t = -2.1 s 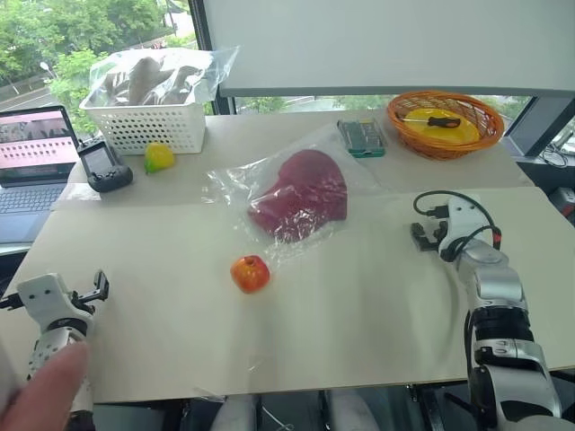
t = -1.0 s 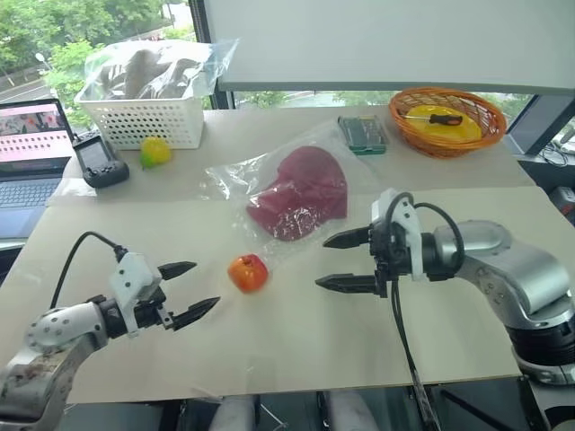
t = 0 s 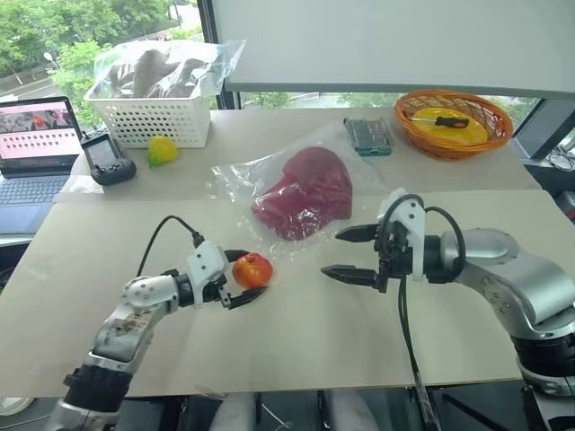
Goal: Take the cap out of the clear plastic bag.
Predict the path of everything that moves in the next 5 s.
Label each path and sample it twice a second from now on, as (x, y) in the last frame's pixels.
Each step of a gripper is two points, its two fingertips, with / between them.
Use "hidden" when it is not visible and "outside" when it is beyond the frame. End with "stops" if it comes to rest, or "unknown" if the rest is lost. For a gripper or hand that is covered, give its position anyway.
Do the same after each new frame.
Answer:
red-orange apple: (252, 271) (234, 252) (209, 227) (183, 202) (190, 176) (198, 164) (197, 157) (192, 154) (188, 153) (182, 154) (182, 154)
red baseball cap: (305, 194) (307, 194) (310, 194) (314, 194) (310, 194) (306, 194) (305, 194) (305, 194) (303, 194) (296, 190) (290, 186)
clear plastic bag: (300, 189) (303, 189) (306, 189) (310, 189) (307, 189) (303, 189) (301, 189) (301, 189) (299, 189) (292, 187) (288, 184)
left gripper: (251, 253)/(268, 287) (230, 239)/(252, 267) (203, 217)/(226, 239) (175, 196)/(200, 210) (177, 183)/(205, 198) (179, 186)/(213, 203) (195, 219)/(224, 245) (199, 234)/(223, 261) (200, 240)/(223, 267) (199, 235)/(223, 262) (199, 234)/(224, 261)
right gripper: (335, 236)/(321, 269) (335, 237)/(320, 270) (334, 240)/(318, 271) (333, 242)/(317, 273) (336, 236)/(317, 263) (338, 227)/(317, 252) (335, 217)/(316, 242) (322, 215)/(312, 242) (312, 210)/(304, 238) (294, 213)/(289, 231) (300, 214)/(282, 228)

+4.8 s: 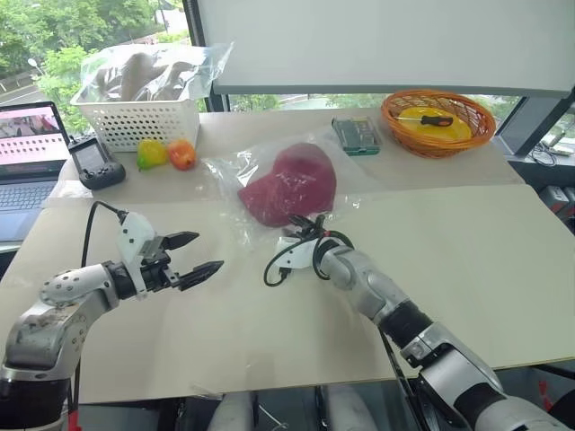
red baseball cap: (291, 186) (289, 186) (302, 189) (323, 198) (340, 201) (346, 201) stops
clear plastic bag: (288, 184) (288, 184) (301, 187) (321, 194) (338, 197) (341, 198) stops
left gripper: (199, 234)/(224, 261) (199, 233)/(224, 260) (203, 233)/(227, 260) (206, 233)/(230, 259) (205, 233)/(229, 259) (211, 236)/(234, 262) (227, 240)/(248, 270) (250, 237)/(270, 270) (264, 238)/(282, 272) (272, 241)/(290, 274) (281, 240)/(298, 271)
right gripper: (288, 216)/(284, 230) (318, 209)/(279, 224) (355, 202)/(307, 224) (391, 208)/(344, 236) (395, 219)/(373, 243) (418, 233)/(403, 260) (398, 234)/(387, 272) (356, 228)/(341, 256) (346, 228)/(334, 251) (342, 230)/(335, 244) (338, 229)/(334, 237)

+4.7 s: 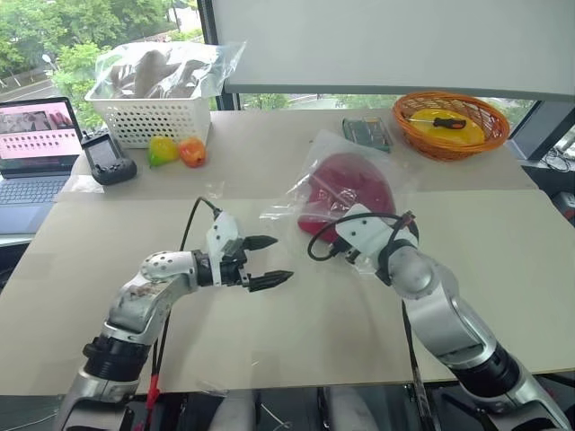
red-orange apple: (192, 153) (192, 153) (192, 153) (192, 153) (197, 157) (204, 163) (205, 163) (205, 163) (205, 163) (204, 161) (201, 154)
red baseball cap: (346, 201) (346, 201) (346, 201) (344, 201) (344, 205) (347, 211) (348, 212) (347, 213) (347, 214) (348, 211) (350, 205)
clear plastic bag: (343, 198) (344, 197) (344, 196) (342, 196) (343, 199) (347, 204) (349, 205) (349, 204) (349, 204) (350, 201) (355, 192)
left gripper: (278, 240)/(294, 273) (284, 241)/(302, 270) (290, 241)/(309, 267) (313, 240)/(323, 253) (317, 227)/(314, 241) (317, 225)/(314, 241) (320, 224)/(317, 239) (322, 221)/(318, 237) (321, 226)/(319, 233) (321, 225)/(322, 230) (329, 215)/(329, 220)
right gripper: (340, 231)/(335, 240) (337, 228)/(333, 235) (334, 225)/(331, 231) (334, 222)/(332, 227) (336, 221)/(333, 227) (337, 221)/(334, 226) (342, 219)/(339, 225) (351, 216)/(348, 222) stops

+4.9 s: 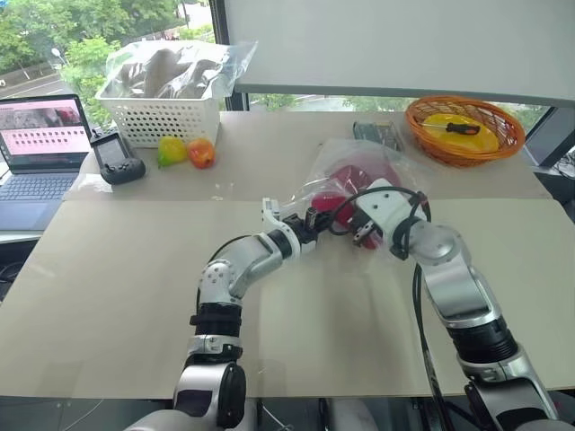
red-orange apple: (201, 154) (201, 154) (201, 154) (199, 155) (196, 155) (193, 156) (190, 156) (194, 155) (195, 154) (192, 157) (188, 160)
red baseball cap: (354, 205) (335, 207) (315, 208) (323, 241) (300, 259) (252, 254) (199, 242) (224, 206) (245, 185) (242, 186) (239, 187)
clear plastic bag: (357, 193) (346, 190) (335, 187) (336, 194) (337, 198) (339, 198) (341, 196) (343, 196) (344, 197) (340, 200) (337, 202)
left gripper: (333, 213)/(333, 218) (314, 221)/(313, 227) (294, 230)/(293, 235) (303, 270)/(301, 274) (267, 292)/(265, 296) (202, 288)/(201, 293) (139, 275)/(138, 279) (188, 238)/(189, 243) (223, 220)/(225, 227) (215, 227)/(211, 241) (206, 235)/(198, 256)
right gripper: (353, 215)/(350, 222) (350, 219)/(347, 224) (347, 222)/(344, 227) (347, 223)/(345, 228) (348, 223)/(345, 228) (348, 222)/(345, 227) (348, 221)/(345, 226) (349, 224)/(347, 230) (351, 228)/(349, 235) (352, 223)/(353, 238) (353, 218)/(356, 242)

